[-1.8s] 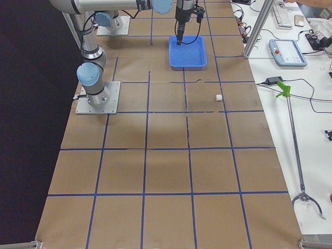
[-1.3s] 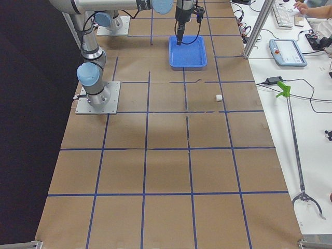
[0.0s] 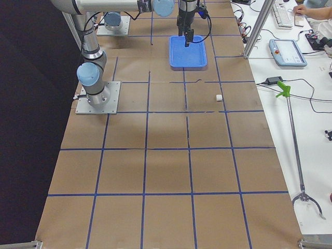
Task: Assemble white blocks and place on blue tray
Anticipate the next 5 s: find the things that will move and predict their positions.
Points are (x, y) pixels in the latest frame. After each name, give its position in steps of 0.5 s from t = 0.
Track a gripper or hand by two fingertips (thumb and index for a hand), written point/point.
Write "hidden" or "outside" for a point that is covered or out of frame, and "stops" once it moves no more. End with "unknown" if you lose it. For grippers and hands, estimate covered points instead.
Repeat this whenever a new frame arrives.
white block: hidden hidden hidden hidden (191, 21) (191, 31) (189, 39) (185, 46) (183, 50) stops
robot's left gripper: outside/(188, 3) (191, 13)/(190, 19) (189, 16)/(188, 22) (187, 19)/(187, 22) (190, 18)/(189, 20) (192, 30)/(190, 32) (188, 43)/(184, 44) (186, 47)/(181, 48) (184, 50)/(180, 50) (188, 47)/(179, 47) (187, 24)/(175, 25)
robot's right gripper: (180, 37)/(186, 47) (187, 48)/(202, 53) (206, 67)/(223, 67) (218, 76)/(233, 74) (219, 84)/(234, 83) (219, 91)/(233, 91) (216, 95)/(229, 95) (213, 96)/(226, 96) (213, 96)/(222, 96) (216, 96)/(221, 96) (218, 91)/(223, 91)

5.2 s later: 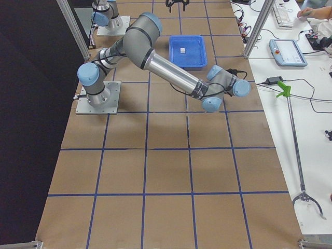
human hand: (300, 16)/(297, 16) (302, 18)/(299, 17) (304, 19)/(301, 17) (306, 18)/(304, 15) (307, 18)/(305, 15) (305, 19)/(302, 17) (304, 20)/(300, 20) stops
robot's left gripper: (183, 13)/(171, 15) outside/(167, 0) outside outside outside outside outside outside outside outside outside
robot's right gripper: (218, 87)/(223, 86) (210, 72)/(216, 72) (203, 62)/(208, 61) (193, 53)/(198, 53) (185, 54)/(190, 54) (182, 53)/(187, 53) (180, 52)/(185, 52) stops

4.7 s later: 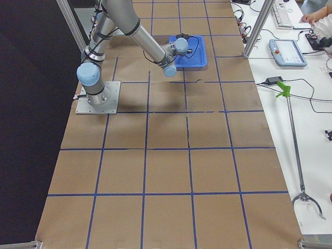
robot's right gripper: (180, 52)/(184, 52) (180, 52)/(184, 52) (180, 53)/(184, 53) (179, 53)/(184, 53) (180, 52)/(184, 52) (180, 52)/(184, 53) (179, 52)/(184, 53) (179, 52)/(185, 52) (179, 52)/(186, 52) (184, 49)/(196, 51) (185, 51)/(196, 55)

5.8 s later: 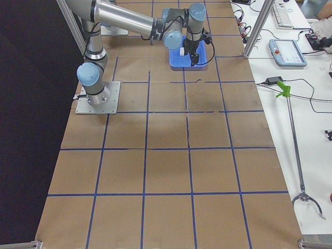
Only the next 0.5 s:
robot's right gripper: (186, 55)/(192, 66) (183, 44)/(184, 55)

